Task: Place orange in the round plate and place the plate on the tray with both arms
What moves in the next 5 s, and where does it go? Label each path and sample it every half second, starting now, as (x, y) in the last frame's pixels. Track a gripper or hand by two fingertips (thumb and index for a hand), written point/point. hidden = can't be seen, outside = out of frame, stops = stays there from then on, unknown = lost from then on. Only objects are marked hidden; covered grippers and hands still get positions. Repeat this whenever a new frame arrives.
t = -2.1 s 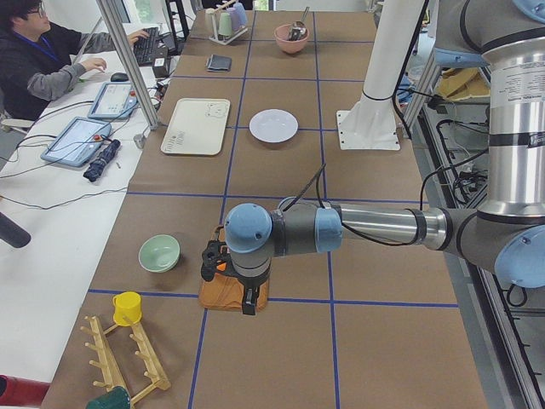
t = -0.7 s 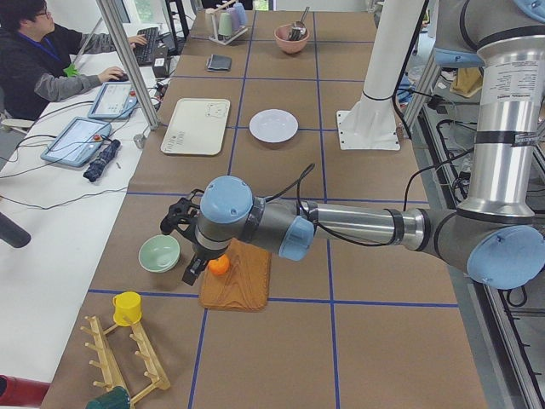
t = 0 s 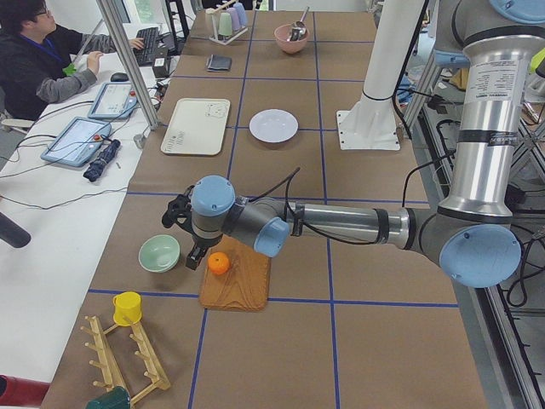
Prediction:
orange: (219, 263) (219, 263) (219, 263) (219, 263) (219, 263) (219, 238) (221, 210) (240, 167) (265, 119) (270, 124) (274, 127)
human hand on the left: (96, 55)/(103, 54) (78, 52)/(86, 56) (73, 52)/(80, 56) (70, 53)/(77, 57) (66, 53)/(73, 57) (66, 52)/(73, 57) (66, 52)/(73, 56) (64, 51)/(70, 53) (60, 52)/(66, 50) stops
human hand on the right: (136, 47)/(143, 44) (136, 47)/(143, 44) (138, 45)/(146, 41) (139, 42)/(149, 38) (141, 40)/(152, 35) (140, 39)/(150, 33) (138, 39)/(147, 33) (134, 42)/(141, 38) (129, 46)/(134, 43) outside outside
robot's left gripper: (195, 264)/(212, 237) (200, 265)/(214, 241) (204, 266)/(215, 243) (211, 271)/(222, 249) (213, 272)/(224, 251) (213, 259)/(222, 243) (216, 212)/(223, 196) (241, 158)/(244, 144) (264, 127)/(264, 116) (272, 131)/(272, 121) (272, 129)/(272, 115)
robot's right gripper: (255, 12)/(255, 7) (255, 31)/(256, 23) (255, 46)/(258, 38) (256, 48)/(258, 39) (256, 48)/(259, 40) (256, 49)/(258, 40) (256, 51)/(256, 43) (257, 60)/(255, 54) (263, 75)/(261, 67) (270, 86)/(269, 78) (274, 90)/(273, 82)

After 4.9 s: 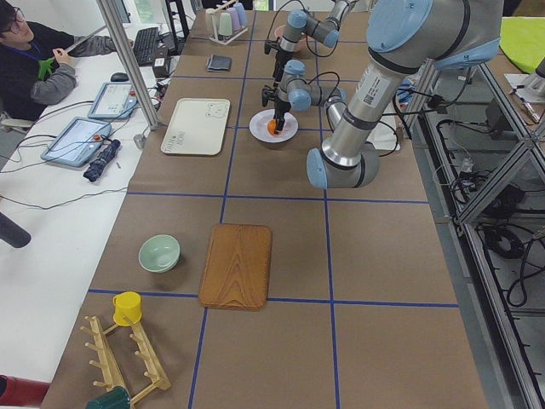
robot's left gripper: (274, 134)/(274, 121) (256, 127)/(258, 112) (211, 164)/(223, 148) (161, 258)/(183, 234) (178, 318)/(191, 284) (193, 328)/(202, 294) stops
robot's right gripper: (273, 90)/(272, 81) (277, 95)/(278, 86) (284, 103)/(288, 97) (284, 105)/(292, 101) (282, 109)/(290, 106) (281, 116)/(289, 113) (283, 119)/(289, 117) (283, 121)/(288, 119) (283, 122)/(287, 120) (282, 121)/(285, 119) (281, 114)/(283, 114)

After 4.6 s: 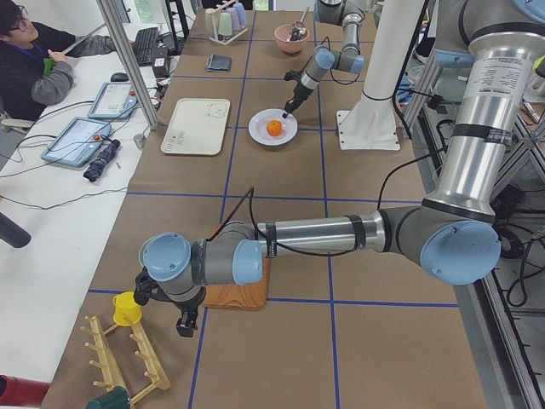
orange: (274, 128) (271, 131) (269, 132) (268, 131) (268, 129) (268, 127) (260, 123) (235, 111) (213, 104) (198, 109) (184, 114)
white round plate: (272, 127) (272, 126) (271, 125) (271, 123) (270, 122) (270, 120) (263, 115) (239, 104) (218, 97) (204, 103) (189, 109)
robot's right gripper: (282, 120)/(285, 119) (281, 113)/(282, 113) (279, 110)/(280, 110) (278, 108)/(279, 108) (277, 107)/(278, 107) (277, 104)/(277, 104) (275, 98)/(276, 99) (256, 84)/(256, 85) (225, 84)/(226, 85) (205, 93)/(206, 94) (201, 102)/(202, 103)

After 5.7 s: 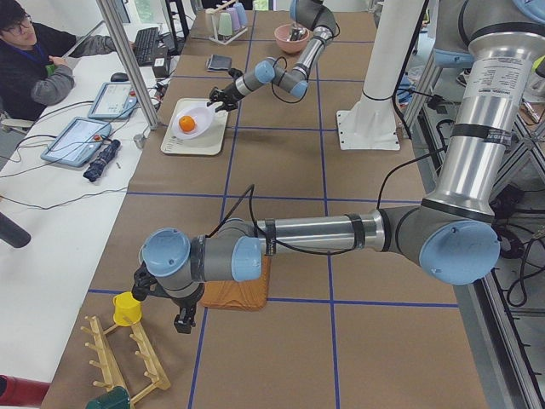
robot's left gripper: (191, 324)/(200, 290) (191, 324)/(200, 290) (192, 325)/(201, 290) (192, 325)/(201, 290) (191, 321)/(200, 286) (214, 298)/(222, 265) (241, 293)/(247, 260) (246, 296)/(252, 263) (251, 302)/(256, 269) (256, 304)/(260, 271) (256, 305)/(261, 271)
robot's right gripper: (206, 108)/(212, 112) (217, 98)/(230, 106) (225, 87)/(238, 89) (235, 76)/(242, 69) (240, 46)/(240, 35) (250, 17)/(248, 7) (269, 4)/outside (280, 7)/outside stops

